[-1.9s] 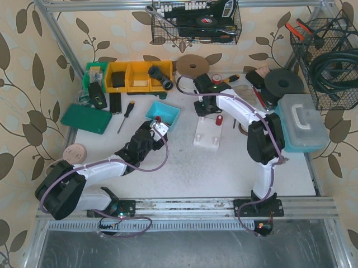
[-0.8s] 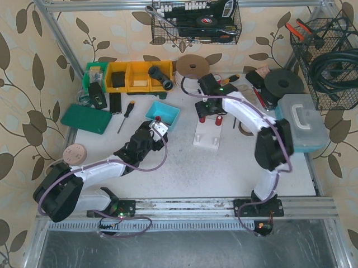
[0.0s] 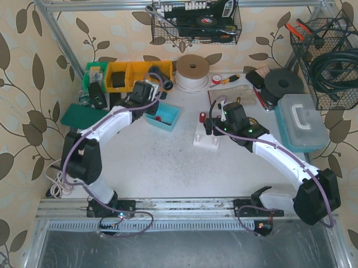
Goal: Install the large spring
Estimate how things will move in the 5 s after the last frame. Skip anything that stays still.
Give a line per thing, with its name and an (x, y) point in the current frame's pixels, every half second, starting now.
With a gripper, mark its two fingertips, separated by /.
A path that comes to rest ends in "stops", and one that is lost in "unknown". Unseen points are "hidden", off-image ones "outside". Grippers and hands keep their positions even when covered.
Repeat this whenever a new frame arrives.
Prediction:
robot's left gripper: (149, 102)/(156, 104) (156, 103)/(163, 107) (153, 112)/(163, 117) (155, 117)/(165, 121) (157, 118)/(163, 121) (159, 112)/(164, 115) (159, 110)/(164, 113) (157, 114)/(164, 117) (156, 114)/(163, 118) (157, 111)/(164, 114) (158, 110)/(162, 112)

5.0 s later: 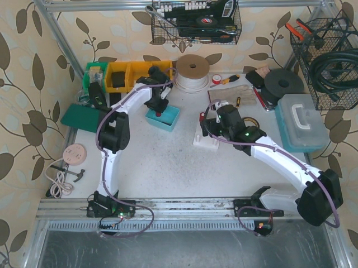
large red spring: (158, 112) (163, 106) (180, 116) hidden hidden hidden hidden hidden (197, 138) stops
robot's left gripper: (157, 109)/(162, 112) (158, 98)/(163, 101) (184, 116)/(189, 121) (198, 127)/(202, 131) (198, 129)/(202, 133) (199, 133)/(203, 137) (197, 135)/(202, 140) (194, 129)/(205, 140) (167, 100)/(183, 110) (160, 112)/(170, 117) (162, 119)/(173, 124)
robot's right gripper: (201, 123)/(222, 120) (213, 116)/(234, 117) (240, 118)/(259, 128) (245, 118)/(263, 130) (244, 118)/(263, 129) (244, 118)/(263, 130) (244, 118)/(263, 130) (243, 118)/(262, 129) (225, 119)/(245, 124) (218, 121)/(239, 123) (219, 120)/(240, 122)

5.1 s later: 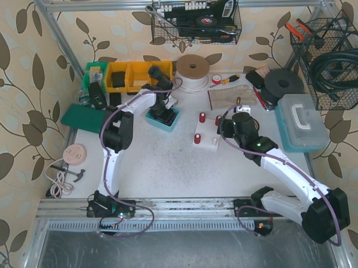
large red spring: (167, 124) (166, 124) (165, 124) (165, 124) (165, 124) (165, 124) (163, 124) (159, 125) stops
robot's left gripper: (162, 120)/(173, 125) (158, 115)/(164, 119) (157, 108)/(164, 112) (147, 103)/(155, 101) (146, 119)/(155, 115) (150, 120)/(155, 118) (152, 110)/(155, 110) (153, 109)/(155, 109) (151, 104)/(157, 104) (156, 98)/(161, 99) (151, 110)/(156, 111)
robot's right gripper: (220, 120)/(241, 122) (220, 120)/(241, 122) (220, 120)/(241, 122) (220, 120)/(241, 122) (220, 119)/(241, 121) (220, 119)/(241, 121) (220, 119)/(242, 121) (221, 119)/(242, 121) (220, 120)/(241, 121) (220, 113)/(242, 115) (224, 123)/(247, 129)

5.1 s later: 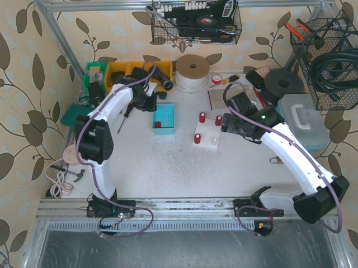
large red spring: (158, 125) (158, 125) (157, 125) (159, 125) (162, 124) (163, 119) (167, 106) (182, 125) (190, 141) (195, 139) hidden
robot's left gripper: (151, 109)/(157, 110) (158, 114)/(165, 114) (154, 122)/(162, 122) (157, 127)/(164, 127) (159, 127)/(165, 127) (161, 115)/(167, 116) (164, 96)/(170, 97) (183, 128)/(187, 133) (190, 137)/(192, 144) (197, 138)/(199, 144) (199, 137)/(201, 144)
robot's right gripper: (226, 124)/(249, 130) (228, 135)/(251, 136) (228, 137)/(251, 135) (228, 136)/(252, 134) (231, 137)/(255, 134) (233, 136)/(257, 135) (228, 134)/(252, 133) (225, 134)/(244, 134) (204, 134)/(215, 133) (194, 137)/(206, 135) (192, 140)/(202, 139)

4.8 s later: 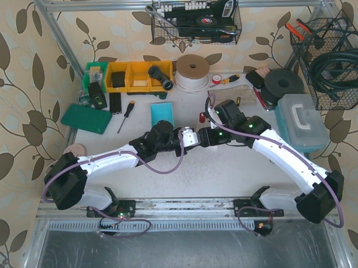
robot's left gripper: (199, 137)/(200, 144) (197, 138)/(199, 145) (194, 138)/(196, 144) (192, 138)/(194, 145) (191, 136)/(194, 142) (192, 133)/(195, 141) (190, 131)/(195, 146) (173, 127)/(183, 141) (166, 130)/(176, 143) stops
robot's right gripper: (194, 141)/(204, 139) (192, 140)/(202, 139) (190, 139)/(197, 139) (187, 141)/(195, 143) (187, 139)/(192, 140) (189, 137)/(194, 137) (191, 134)/(196, 135) (211, 134)/(216, 134) (214, 136)/(220, 136) (213, 133)/(219, 133) (213, 133)/(219, 133)

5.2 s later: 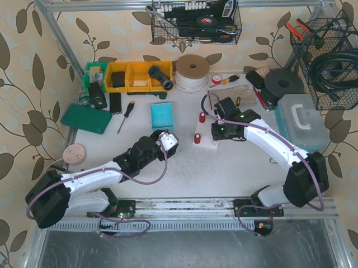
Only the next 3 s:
robot's left gripper: (168, 131)/(177, 144) (168, 132)/(178, 145) (157, 129)/(170, 140) (112, 120)/(130, 122) (106, 128)/(123, 129) (99, 130)/(117, 128) (99, 128)/(116, 126)
robot's right gripper: (214, 134)/(220, 134) (212, 139)/(217, 139) (212, 130)/(233, 129) (243, 122)/(266, 124) (249, 121)/(270, 123) (242, 121)/(263, 121) (242, 119)/(263, 119)

